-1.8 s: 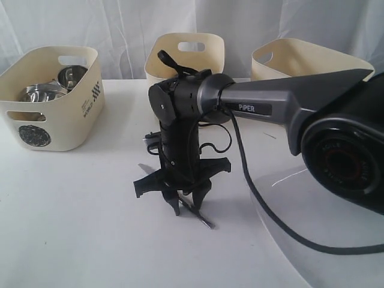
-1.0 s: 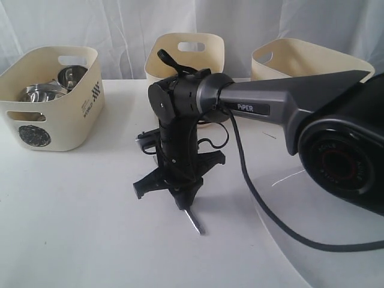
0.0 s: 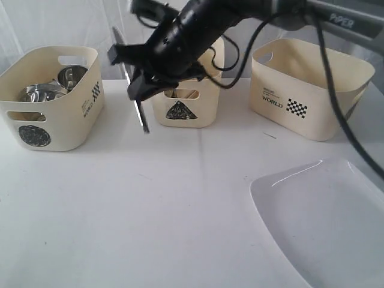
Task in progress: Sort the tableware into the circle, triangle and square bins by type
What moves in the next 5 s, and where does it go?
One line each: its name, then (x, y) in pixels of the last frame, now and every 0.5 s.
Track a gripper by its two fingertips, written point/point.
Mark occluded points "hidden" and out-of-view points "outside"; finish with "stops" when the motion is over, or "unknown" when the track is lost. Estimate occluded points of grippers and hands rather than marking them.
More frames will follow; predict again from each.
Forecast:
metal table knife: (131, 81) (179, 31) (196, 43) hidden hidden hidden hidden hidden hidden hidden hidden
white square plate: (335, 223) (335, 223) (335, 223) (335, 223) (335, 223) (335, 215) (322, 238) (312, 250) (305, 260) (295, 265) (270, 244)
robot's right gripper: (133, 95)/(139, 96) (174, 38)/(179, 40) (186, 48)/(196, 52) (302, 82)/(302, 82) (353, 154)/(361, 149) (330, 165)/(347, 152) (324, 184)/(330, 179) (313, 188)/(315, 186) (298, 200)/(301, 195) (299, 212)/(300, 210) (311, 207)/(317, 208)

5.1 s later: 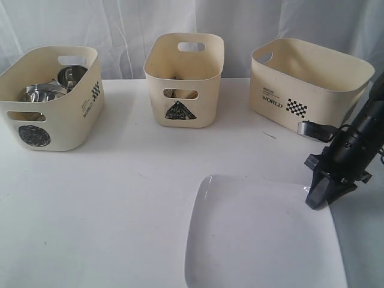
white square plate: (264, 239) (262, 239) (241, 230) (235, 195) (254, 42) (335, 0) (328, 44) (323, 71) stops
robot's right gripper: (310, 207)/(316, 208) (302, 207)/(311, 209) (291, 201)/(296, 203) (291, 157)/(293, 158) (326, 28)/(327, 30) outside outside outside outside outside (366, 0)/(366, 0)

